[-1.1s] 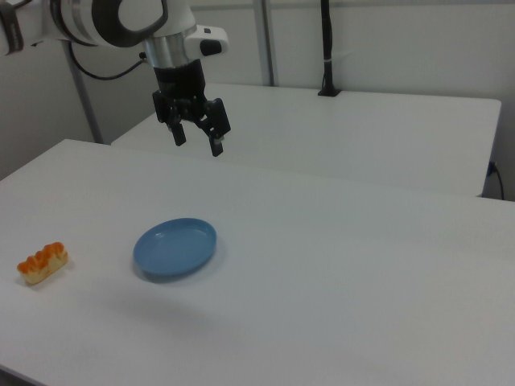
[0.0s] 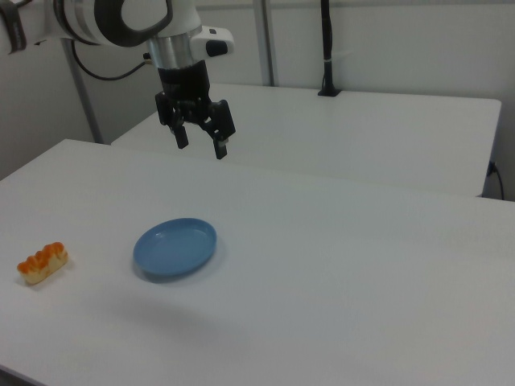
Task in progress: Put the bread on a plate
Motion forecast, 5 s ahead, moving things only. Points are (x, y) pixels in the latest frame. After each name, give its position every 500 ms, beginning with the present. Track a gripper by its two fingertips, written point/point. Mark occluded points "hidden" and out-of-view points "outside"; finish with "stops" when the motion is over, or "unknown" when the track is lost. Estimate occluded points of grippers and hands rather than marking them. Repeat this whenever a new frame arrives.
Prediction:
orange-topped bread loaf: (43, 263) (43, 263) (43, 263) (43, 263) (43, 263) (43, 263) (42, 263) (49, 257) (93, 229) (134, 237) (176, 244)
gripper: (220, 156)/(184, 148) (212, 159)/(176, 148) (204, 166)/(169, 153) (120, 165)/(87, 155) (62, 205)/(34, 196) (48, 238)/(25, 228) (47, 263)/(24, 256) (45, 268)/(35, 265) (103, 235)/(94, 232) (171, 237)/(160, 231) (183, 245)/(165, 237)

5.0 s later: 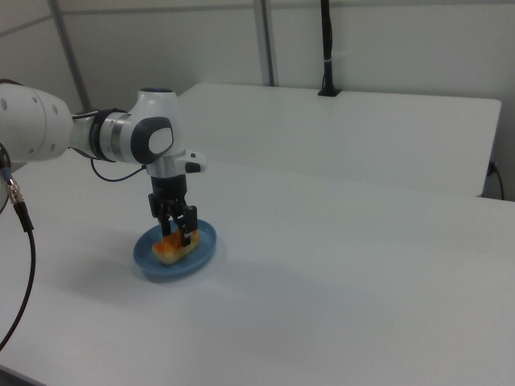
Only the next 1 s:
gripper: (184, 245)/(165, 237) (186, 223)/(163, 212) (173, 175)/(147, 164)

